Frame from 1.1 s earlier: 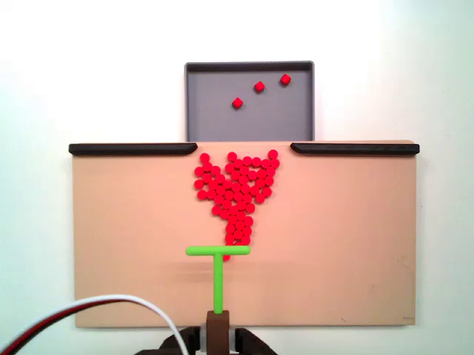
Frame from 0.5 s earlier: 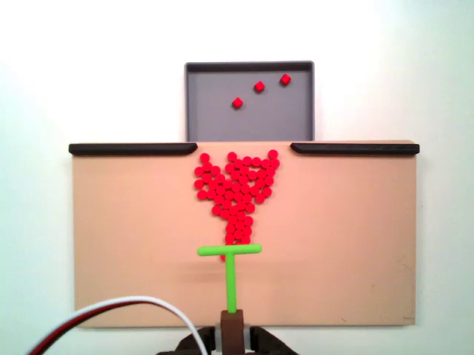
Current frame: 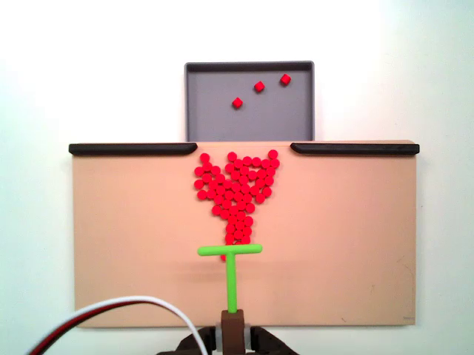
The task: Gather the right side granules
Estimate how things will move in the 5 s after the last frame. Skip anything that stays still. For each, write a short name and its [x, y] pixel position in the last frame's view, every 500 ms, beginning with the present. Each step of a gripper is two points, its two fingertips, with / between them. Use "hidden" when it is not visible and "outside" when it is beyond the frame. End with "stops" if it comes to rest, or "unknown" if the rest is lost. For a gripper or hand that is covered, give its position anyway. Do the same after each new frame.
green T-shaped pusher with brown handle: [232, 297] [232, 297] [232, 297] [241, 298] [256, 301] [287, 273] [329, 224] [333, 204] [325, 198] [317, 195] [309, 192]
black robot gripper: [218, 327]/[248, 326] [218, 327]/[248, 326] [219, 327]/[248, 326] [235, 330]/[262, 325] [261, 336]/[286, 323] [303, 303]/[321, 284] [357, 244]/[365, 222] [363, 221]/[369, 199] [355, 215]/[360, 193] [346, 212]/[350, 190] [337, 208]/[340, 186]

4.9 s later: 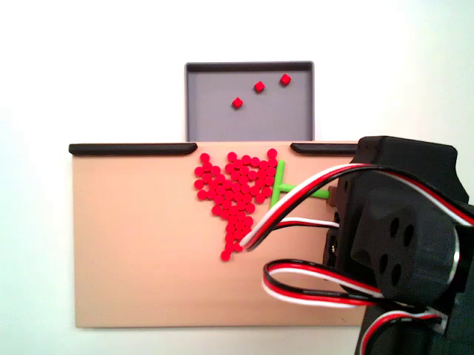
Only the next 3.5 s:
green T-shaped pusher with brown handle: [311, 192] [302, 190] [310, 203] [322, 220] [334, 237] [299, 260] [264, 284] [230, 307]
black robot gripper: [338, 209]/[342, 187] [329, 204]/[332, 183] [336, 219]/[341, 198] [348, 240]/[355, 216] [359, 260]/[368, 235] [311, 285]/[326, 270] [262, 311]/[284, 304] [213, 337]/[242, 339]

